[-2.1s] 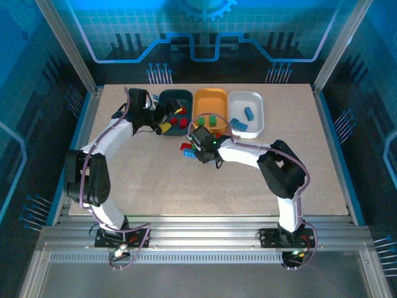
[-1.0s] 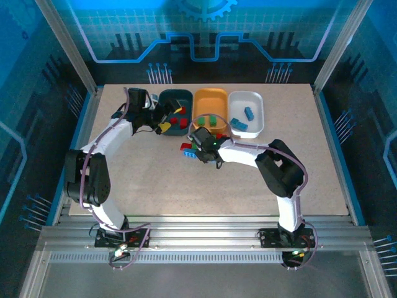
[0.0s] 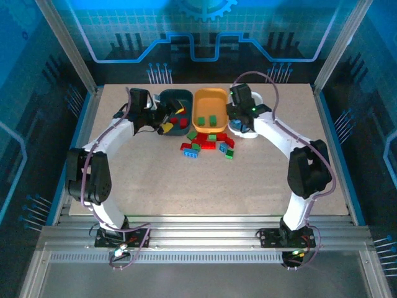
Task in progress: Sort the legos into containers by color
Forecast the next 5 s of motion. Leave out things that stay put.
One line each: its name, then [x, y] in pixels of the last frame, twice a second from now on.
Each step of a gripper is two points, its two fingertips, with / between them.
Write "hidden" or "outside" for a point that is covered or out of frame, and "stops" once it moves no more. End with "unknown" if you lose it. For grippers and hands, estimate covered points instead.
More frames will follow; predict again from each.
small blue lego brick: [223, 147] [223, 147] hidden hidden hidden hidden hidden [239, 118] stops
robot's left gripper: [172, 125]/[182, 110] [176, 129]/[187, 114] [184, 132]/[196, 118] [185, 132]/[197, 119] [185, 133]/[197, 119] [185, 133]/[197, 120] [187, 136]/[202, 126] [181, 150]/[201, 152] [179, 156]/[196, 158] [183, 153]/[197, 156] [190, 153]/[203, 157]
robot's right gripper: [233, 109]/[237, 109] [240, 109]/[253, 109] [219, 142]/[233, 138] [218, 150]/[227, 147] [217, 150]/[223, 147] [220, 141]/[225, 139] [244, 113]/[256, 114] [241, 139]/[256, 140] [247, 155]/[263, 157] stops

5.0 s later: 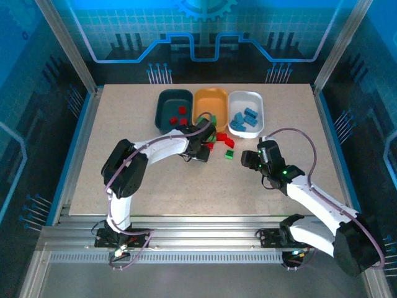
green lego brick: [230, 154] [230, 154] [230, 154] [230, 154] hidden hidden hidden hidden [203, 124] hidden hidden
robot's left gripper: [190, 153]/[202, 157] [230, 122]/[242, 124] [239, 119]/[253, 121] [230, 120]/[250, 122] [223, 154]/[240, 159] [221, 154]/[231, 158] [227, 151]/[232, 154] [186, 109]/[192, 109] [196, 112]/[203, 112] [199, 123]/[217, 122] [191, 148]/[204, 147]
robot's right gripper: [246, 155]/[262, 157] [257, 158]/[273, 166] [258, 159]/[274, 168] [260, 157]/[275, 166] [268, 158]/[284, 170] [268, 159]/[284, 172] [268, 160]/[283, 172] [266, 159]/[282, 171] [265, 160]/[280, 172] stops

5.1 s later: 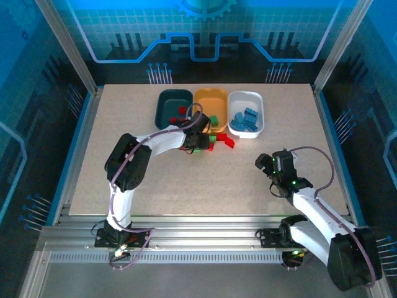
green lego brick: [196, 148] [198, 150] [202, 153] hidden [196, 160] hidden hidden hidden hidden [210, 125] [210, 125]
long red lego brick: [207, 145] [208, 147] [210, 151] [209, 153] [209, 153] [209, 153] [209, 153] [209, 153] [209, 153] [209, 153] hidden
robot's left gripper: [193, 146]/[204, 145] [193, 146]/[204, 146] [198, 149]/[205, 149] [191, 159]/[200, 161] [193, 153]/[206, 155] [192, 158]/[200, 159] [191, 147]/[197, 148] [202, 117]/[209, 117] [196, 115]/[216, 115] [157, 167]/[176, 161] [157, 181]/[174, 173]
robot's right gripper: [262, 159]/[278, 171] [262, 159]/[277, 171] [262, 159]/[277, 171] [261, 159]/[277, 171] [261, 160]/[276, 171] [261, 159]/[276, 171] [261, 159]/[276, 171] [262, 160]/[278, 170] [260, 160]/[276, 170] [238, 160]/[256, 164] [222, 164]/[240, 162]

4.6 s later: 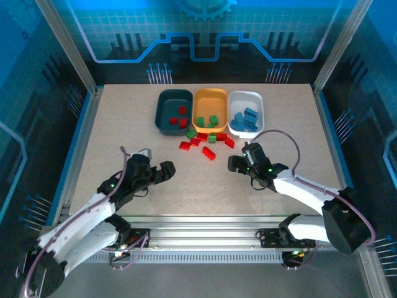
long red lego brick: [209, 153] hidden hidden hidden hidden [173, 126] [166, 126] stops
red lego brick: [230, 143] hidden hidden hidden hidden hidden [230, 143] hidden hidden [207, 152] hidden
robot's left gripper: [153, 173]/[172, 166] [159, 184]/[175, 176] [160, 190]/[175, 179] [159, 186]/[175, 175] [153, 188]/[167, 175] [157, 189]/[171, 176] [161, 184]/[176, 173] [167, 183]/[182, 173] [168, 182]/[183, 172] [168, 179]/[183, 169] [156, 181]/[170, 168]
robot's right gripper: [233, 161]/[251, 163] [219, 165]/[237, 161] [199, 157]/[214, 151] [203, 159]/[208, 157] [174, 126]/[179, 124] [173, 117]/[185, 113] [213, 141]/[228, 137] [223, 149]/[237, 146] [223, 146]/[231, 144] [218, 155]/[223, 154] [185, 142]/[191, 140]

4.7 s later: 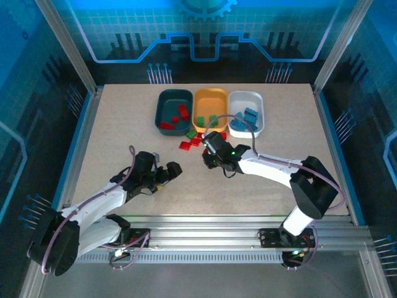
red lego brick: [207, 152] hidden hidden hidden hidden hidden hidden hidden hidden hidden [179, 120]
red lego brick: [185, 146] [185, 146] [185, 146] hidden hidden hidden hidden [181, 126] stops
robot's left gripper: [165, 181]/[180, 171] [152, 182]/[165, 168] [155, 183]/[168, 169] [167, 156]/[186, 153] [173, 146]/[189, 147] [176, 145]/[188, 146] [174, 147]/[182, 147] [172, 116]/[182, 114] [184, 129]/[203, 129] [185, 146]/[201, 149] [188, 140]/[200, 143]
robot's right gripper: [208, 157]/[213, 155] [172, 132]/[177, 129] [174, 122]/[186, 117] [208, 155]/[222, 151] [231, 158]/[247, 157] [233, 157]/[248, 156] [233, 157]/[248, 156] [228, 155]/[243, 154] [231, 158]/[246, 158] [232, 157]/[248, 159] [233, 158]/[248, 160]

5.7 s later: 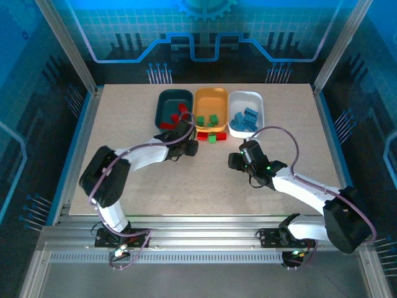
red lego brick: [221, 137] [221, 137] hidden hidden hidden hidden hidden hidden hidden hidden [237, 164]
robot's left gripper: [185, 145]/[193, 146] [168, 112]/[177, 110] [165, 126]/[183, 119] [163, 172]/[179, 163] stops
robot's right gripper: [233, 158]/[249, 159] [232, 159]/[247, 160] [228, 156]/[245, 157] [210, 142]/[222, 143] [209, 141]/[221, 141] [208, 143]/[222, 143] [226, 145]/[239, 147] [223, 138]/[238, 139] [226, 139]/[241, 139] [224, 157]/[240, 156] [228, 160]/[245, 161]

